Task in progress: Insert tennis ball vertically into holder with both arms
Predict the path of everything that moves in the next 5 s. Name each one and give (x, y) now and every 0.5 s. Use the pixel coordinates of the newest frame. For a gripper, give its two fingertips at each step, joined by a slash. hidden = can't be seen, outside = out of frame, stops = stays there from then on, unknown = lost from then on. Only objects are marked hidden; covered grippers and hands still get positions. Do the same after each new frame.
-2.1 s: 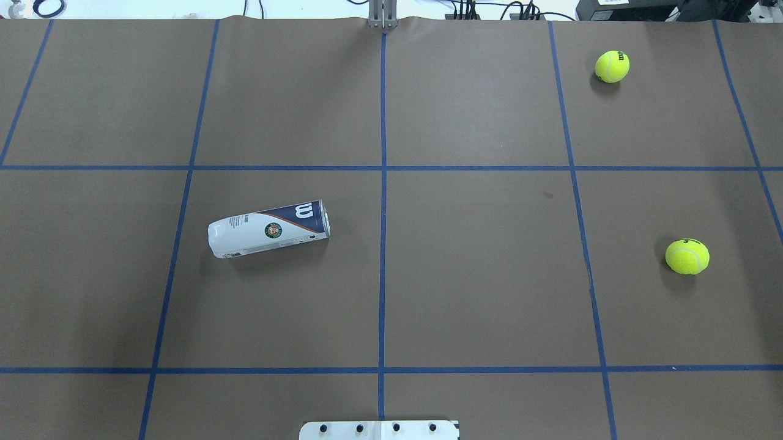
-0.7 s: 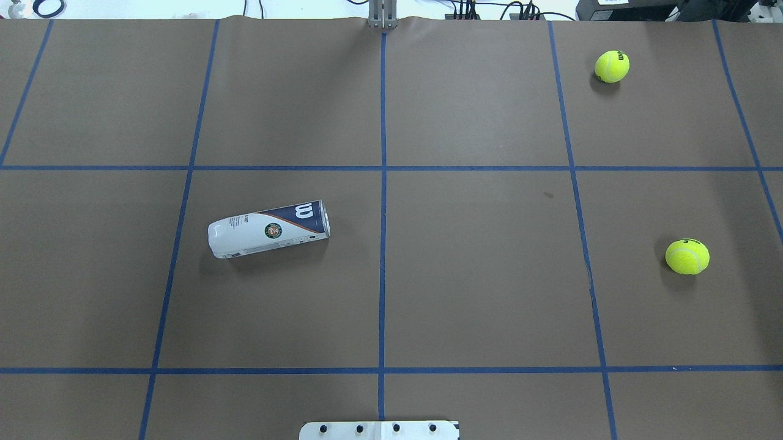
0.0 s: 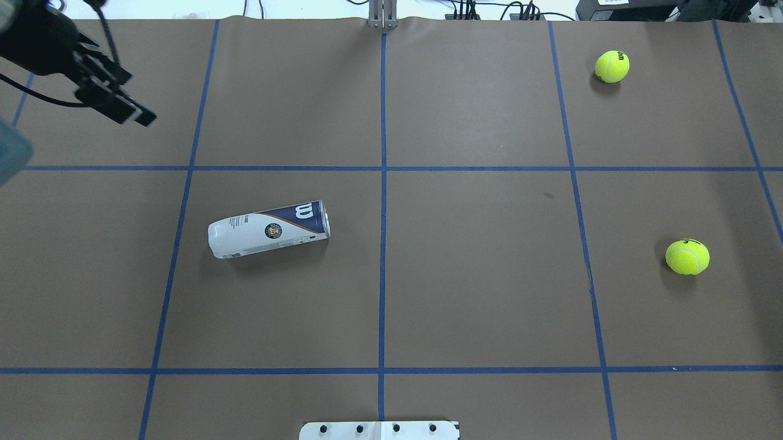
robot's left gripper: (130, 82)/(152, 120) (250, 126)/(273, 168) (297, 145)/(316, 187) (308, 168)/(324, 210) (311, 177)/(323, 219) (311, 187)/(322, 229) (314, 194)/(325, 236) (315, 195)/(325, 236) (318, 196)/(327, 236) stops

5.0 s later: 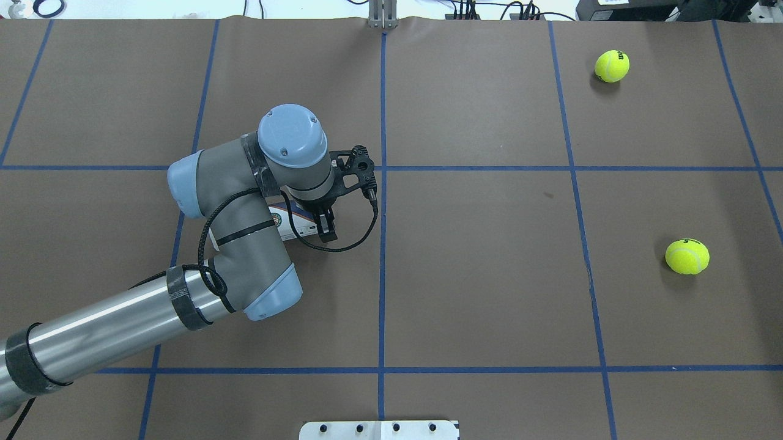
clear tennis ball can: (269, 225) (272, 204) (320, 185) (353, 158) (359, 129) (334, 130) (330, 147) (340, 165) (344, 172) stops
robot's left gripper: (321, 198)/(329, 231) (327, 173)/(336, 208) (357, 136)/(375, 173) (382, 100)/(409, 135) (361, 70)/(391, 100) (327, 71)/(356, 98) (320, 97)/(348, 124) (329, 121)/(356, 146) (331, 127)/(358, 151) stops

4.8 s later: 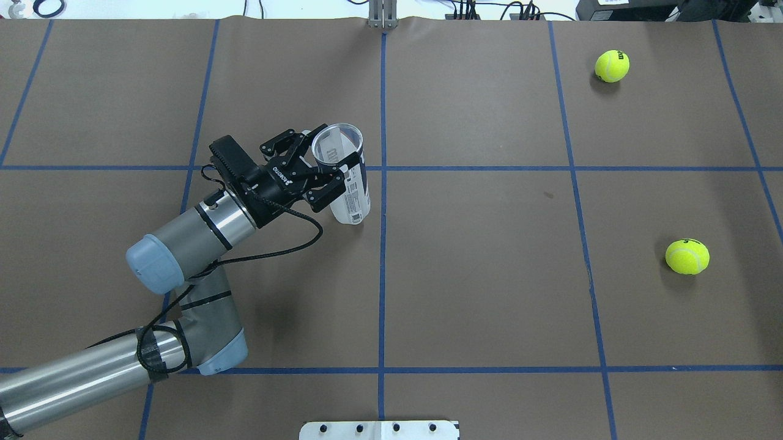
clear tennis ball can: (344, 174) (345, 178) (347, 179) (349, 179) (350, 181) (349, 186) (350, 187) stops
robot's left gripper: (330, 128)/(358, 154) (331, 132)/(358, 158) (333, 135)/(360, 160) (336, 135)/(364, 160) (337, 137)/(364, 163) (334, 137)/(364, 166) (333, 137)/(366, 169) (334, 138)/(368, 169) (337, 140)/(370, 171) (342, 136)/(376, 169) (341, 111)/(377, 145)

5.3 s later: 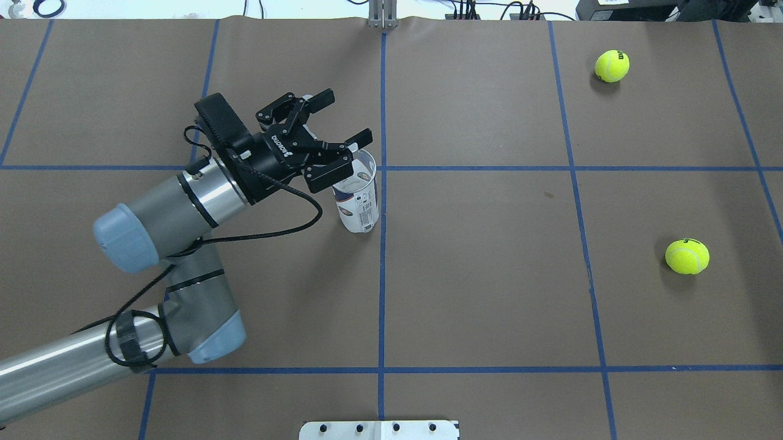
robot's left gripper: (334, 96)/(370, 133) (273, 122)/(304, 163) (252, 148)/(277, 187) (250, 156)/(275, 194) stops
robot's right gripper: outside outside outside outside (774, 198)/outside (709, 216)/(754, 218) (677, 234)/(721, 232) (674, 243)/(718, 240) (668, 246)/(712, 242) (661, 251)/(704, 247) (658, 254)/(701, 249)

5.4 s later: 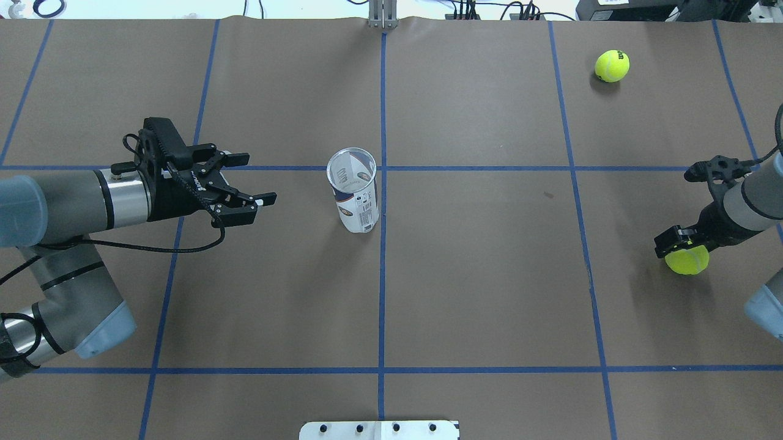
yellow tennis ball: (688, 257) (687, 239) (687, 221) (686, 197) (674, 159) (668, 123) (663, 114) (660, 111) stops
robot's left gripper: (250, 160)/(275, 196) (251, 159)/(276, 196) (250, 159)/(275, 195) (247, 165)/(272, 199) (261, 178)/(285, 212) (283, 197)/(305, 232) (308, 196)/(330, 232) (324, 193)/(346, 229) (330, 197)/(352, 232) (335, 196)/(360, 232) (335, 196)/(360, 231)
robot's right gripper: (658, 254)/(700, 249) (660, 252)/(689, 248) (662, 236)/(690, 233) (666, 190)/(694, 188) (654, 148)/(683, 146) (648, 113)/(677, 111) (644, 103)/(673, 100) (641, 100)/(670, 97) stops

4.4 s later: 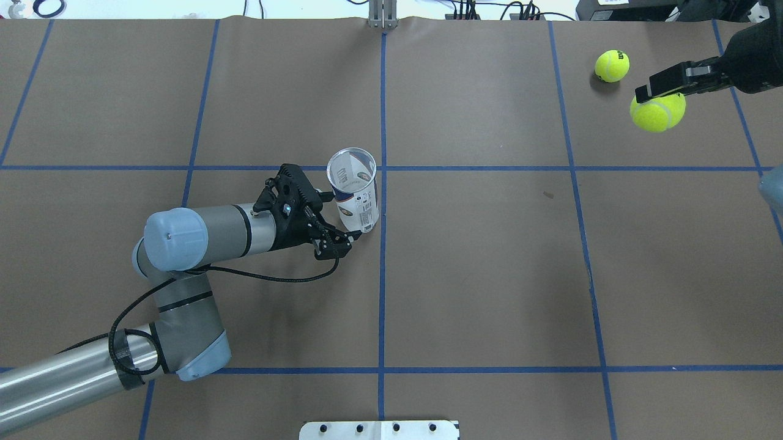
yellow tennis ball: (657, 109) (657, 109) (657, 108) (657, 108) (657, 108) (656, 106) (655, 104) (651, 101) (644, 95) (603, 94) (551, 93)
robot's left gripper: (334, 197)/(358, 233) (335, 196)/(360, 231) (336, 195)/(361, 230) (340, 191)/(365, 225) (344, 190)/(369, 224) (342, 190)/(368, 225) (345, 188)/(371, 222) (350, 185)/(376, 219) stops
robot's right gripper: (639, 98)/(668, 95) (639, 98)/(668, 95) (638, 97)/(667, 94) (639, 97)/(668, 93) (639, 97)/(668, 94) (637, 95)/(666, 91) (635, 93)/(664, 90) (632, 90)/(661, 86) (625, 85)/(654, 82) (586, 82)/(615, 80) (510, 78)/(540, 80)

